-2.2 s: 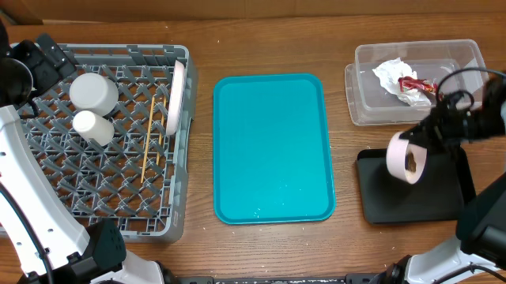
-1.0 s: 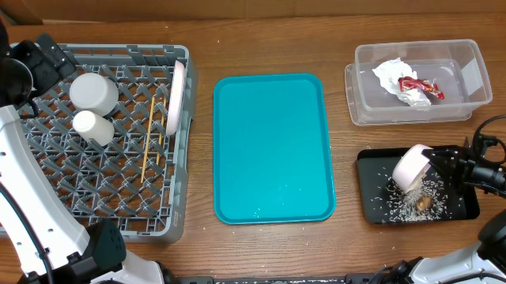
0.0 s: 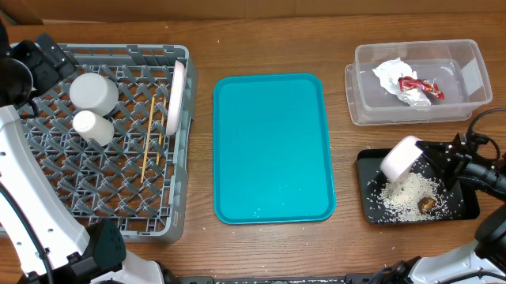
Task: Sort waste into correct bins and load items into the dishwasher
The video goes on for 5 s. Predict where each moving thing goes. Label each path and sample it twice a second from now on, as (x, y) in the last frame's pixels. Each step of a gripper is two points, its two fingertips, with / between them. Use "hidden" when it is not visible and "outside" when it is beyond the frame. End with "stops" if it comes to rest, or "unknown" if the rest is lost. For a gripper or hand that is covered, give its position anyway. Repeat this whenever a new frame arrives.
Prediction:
small pink bowl: (402, 159) (406, 156) (408, 150) (410, 146) (410, 146) (413, 144) (417, 143) (423, 144) stops
robot's right gripper: (415, 145)/(415, 145) (419, 143)/(419, 143) (423, 138)/(423, 138) (427, 133)/(427, 133) (429, 131)/(429, 131) (432, 130)/(432, 130) (435, 129)/(435, 129) (441, 132)/(441, 132) stops

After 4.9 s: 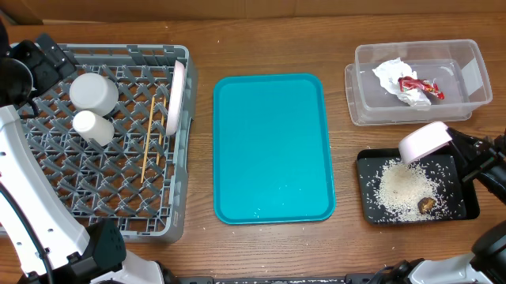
small pink bowl: (425, 143) (428, 140) (425, 144) (424, 144) (422, 144) (424, 142) (427, 139) (425, 138) (423, 136) (399, 109) (364, 91)
robot's right gripper: (445, 131)/(445, 131) (446, 130)/(446, 130) (444, 132)/(444, 132) (443, 133)/(443, 133) (439, 135)/(439, 135) (440, 132)/(440, 132) (443, 129)/(443, 129) (445, 127)/(445, 127) (434, 126)/(434, 126) (426, 79)/(426, 79) (340, 79)/(340, 79)

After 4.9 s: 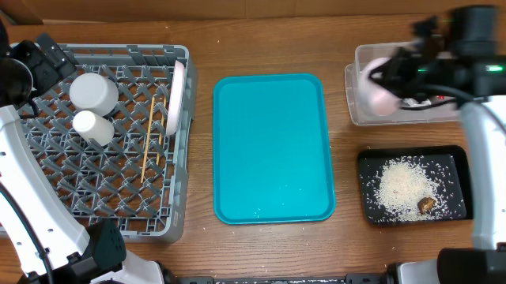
small pink bowl: (380, 87) (299, 107) (265, 121) (260, 123) (260, 123) (260, 123) (260, 123) (260, 123) (260, 123) (260, 123) (260, 114)
robot's left gripper: (19, 96)/(64, 63) (19, 96)/(64, 63) (19, 96)/(64, 63) (19, 96)/(64, 63) (20, 96)/(64, 62) (52, 78)/(85, 41) (194, 51)/(238, 47) (266, 94)/(297, 98) (275, 123)/(290, 125) (276, 123)/(289, 126) (274, 135)/(282, 137)
robot's right gripper: (362, 77)/(362, 77) (268, 101)/(268, 101) (244, 122)/(253, 121) (240, 112)/(278, 107) (399, 5)/(441, 28) (473, 11)/outside stops

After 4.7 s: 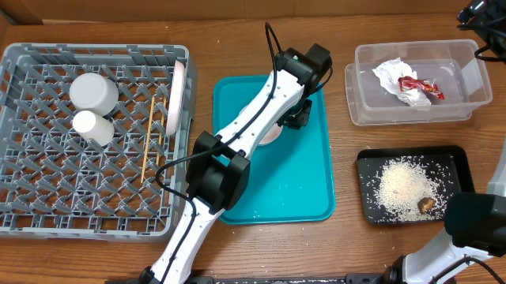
small pink bowl: (260, 123) (260, 108) (260, 92) (138, 58) (71, 82) (72, 120) (66, 141) (60, 149) (56, 155) (48, 172) (49, 174)
robot's left gripper: (276, 122)/(288, 125) (278, 136)/(278, 136) (285, 94)/(285, 95) (147, 22)/(147, 22) (80, 75)/(81, 74) (72, 105)/(72, 104) (65, 129)/(65, 129) (59, 137)/(59, 137) (51, 161)/(49, 157) (51, 207)/(52, 196) (20, 169)/(20, 169)

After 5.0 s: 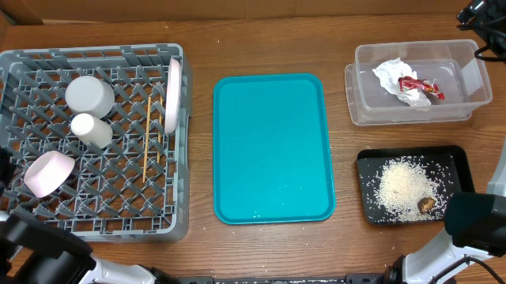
small pink bowl: (49, 174) (53, 177) (57, 180) stops
robot's left gripper: (20, 169)/(20, 169) (40, 171)/(40, 171) (57, 169)/(57, 169) (64, 150)/(66, 147) (151, 143)/(161, 136) (175, 182)/(217, 161) (174, 171)/(218, 169) (187, 154)/(225, 162) (175, 151)/(213, 166) (151, 154)/(193, 163) (140, 166)/(180, 162)

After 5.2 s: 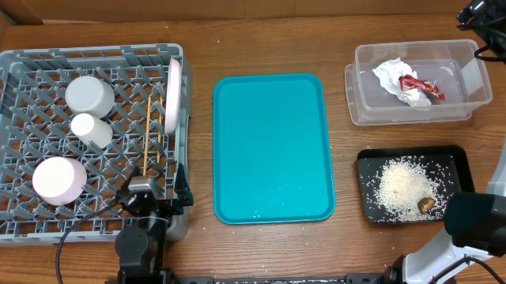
robot's right gripper: (474, 11)/outside (474, 11)/outside (474, 11)/outside (474, 11)/outside (470, 14)/outside outside/(493, 14) (400, 70)/(445, 75) (381, 135)/(425, 130) (366, 157)/(409, 147) (360, 165)/(402, 154) (361, 165)/(404, 155)

